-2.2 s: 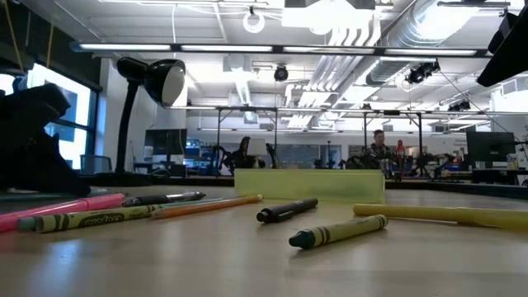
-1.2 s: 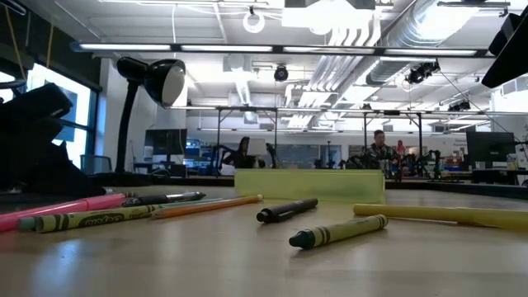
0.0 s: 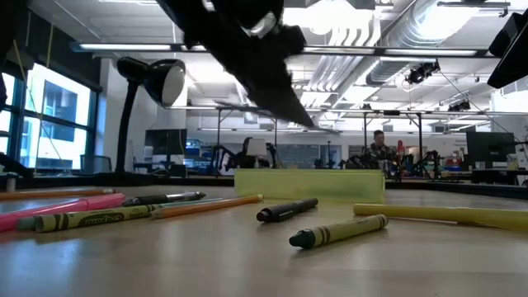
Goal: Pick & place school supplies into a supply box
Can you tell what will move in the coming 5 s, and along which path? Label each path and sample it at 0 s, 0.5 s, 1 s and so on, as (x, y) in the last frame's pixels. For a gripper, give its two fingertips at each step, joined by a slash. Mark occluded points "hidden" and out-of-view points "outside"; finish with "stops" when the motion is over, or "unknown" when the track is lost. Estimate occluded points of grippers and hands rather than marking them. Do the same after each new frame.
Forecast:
grey-green pencil: (289, 125) (303, 151) (314, 172) hidden hidden hidden hidden hidden hidden hidden hidden
robot's left gripper: (311, 126)/(311, 125) (338, 163)/(339, 164) (333, 162)/(339, 162) (291, 125)/(294, 123) (184, 69)/(186, 69) (96, 104)/(102, 103) (73, 162)/(78, 162) (78, 175)/(82, 175) (85, 173)/(87, 174) (91, 171)/(93, 172) (86, 179)/(89, 180)
robot's right gripper: (503, 76)/(495, 83) (503, 74)/(495, 82) (503, 72)/(495, 80) (504, 72)/(496, 80) (499, 70)/(491, 77) (492, 68)/(485, 76) (488, 67)/(482, 75) (488, 67)/(482, 75) (484, 65)/(478, 72) stops

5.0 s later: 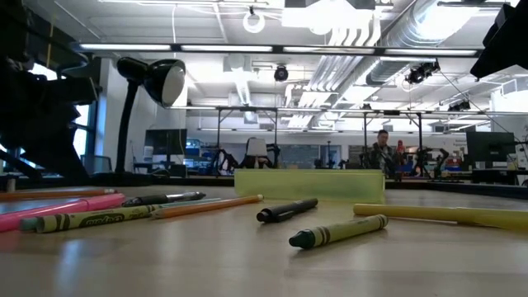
orange pencil: (53, 194) (53, 194) (53, 194) (53, 194) (56, 194) (66, 195) (79, 194) (92, 191) (119, 171) (214, 112) (301, 130)
robot's left gripper: (86, 179)/(89, 180) (85, 182)/(87, 182) (83, 179)/(86, 180) (88, 179)/(91, 179) (87, 197)/(91, 199) (106, 196)/(111, 195) (130, 197)/(135, 196) (137, 198)/(138, 198) (165, 171)/(167, 171) (281, 93)/(281, 92) (345, 134)/(346, 133)

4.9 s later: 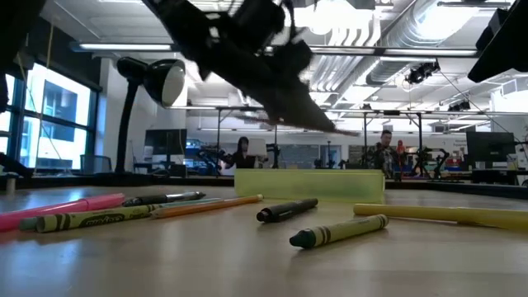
orange pencil: (299, 126) (305, 147) (310, 167) (307, 164) (300, 173) (301, 172) (302, 165) (295, 167) (295, 172) (296, 177) (298, 177)
robot's left gripper: (334, 127)/(334, 127) (352, 167)/(353, 166) (344, 169)/(347, 169) (342, 162)/(346, 162) (328, 175)/(332, 175) (329, 177)/(333, 178) (337, 159)/(341, 160) (319, 179)/(323, 180) (323, 179)/(327, 180) (322, 179)/(325, 180) (325, 172)/(329, 173)

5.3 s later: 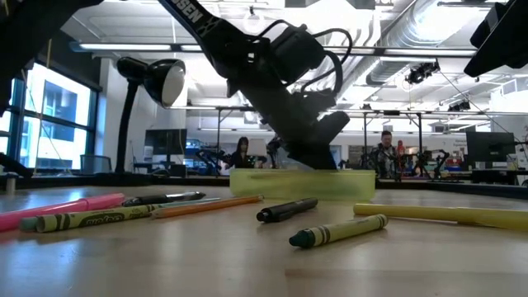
robot's left gripper: (332, 172)/(337, 173) (323, 168)/(342, 168) (287, 120)/(295, 117) (189, 79)/(196, 81) (107, 41)/(119, 39) (48, 84)/(62, 87) (86, 68)/(99, 69) stops
robot's right gripper: (480, 64)/(472, 71) (480, 62)/(472, 70) (479, 62)/(472, 70) (480, 62)/(472, 70) (473, 60)/(466, 68) (455, 64)/(450, 70) (442, 79)/(429, 92) (430, 172)/(418, 177) (430, 192)/(422, 193) (433, 228)/(425, 225) (429, 219)/(428, 218)

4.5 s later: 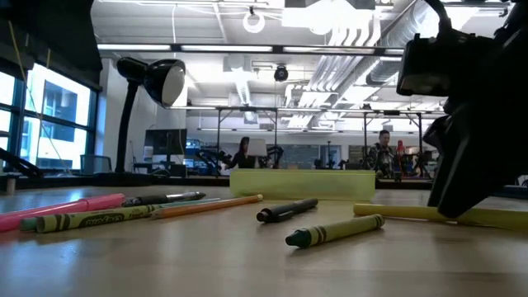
yellow marker: (446, 215) (441, 214) (398, 191) (355, 168) (321, 155) (319, 179) (318, 193) stops
robot's left gripper: (87, 68)/(100, 69) (84, 69)/(97, 70) (83, 70)/(96, 71) (85, 73)/(99, 72) (87, 73)/(101, 72) (85, 73)/(99, 73) (76, 96)/(93, 92) (69, 150)/(93, 148) (58, 173)/(83, 174) (81, 178)/(106, 177) (64, 199)/(92, 200)
robot's right gripper: (433, 228)/(425, 225) (429, 219)/(428, 218) (332, 112)/(332, 112) (314, 144)/(314, 144) (316, 154)/(316, 154) (313, 157)/(315, 155) (305, 107)/(308, 111) (311, 97)/(311, 102) stops

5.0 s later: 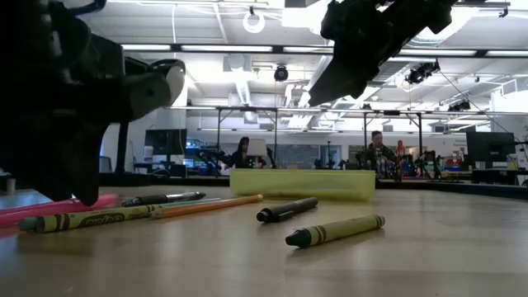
pink highlighter: (52, 210) (45, 206) (45, 206) (58, 205) (63, 205) (67, 204) (89, 177) (200, 107) (277, 130) (291, 166) (288, 186)
robot's left gripper: (64, 199)/(92, 200) (51, 219)/(79, 220) (44, 231)/(73, 229) (68, 233)/(94, 232) (88, 230)/(111, 230) (114, 227)/(121, 227) (134, 173)/(141, 172) (225, 120)/(230, 120) (320, 137)/(324, 136) (310, 181)/(318, 180) (307, 175)/(322, 172)
robot's right gripper: (311, 96)/(311, 101) (312, 98)/(312, 103) (313, 98)/(313, 103) (313, 99)/(313, 103) (313, 98)/(313, 103) (314, 97)/(313, 102) (323, 88)/(320, 95) (398, 97)/(387, 106) (478, 86)/(458, 98) outside/(510, 76) outside/(507, 68)

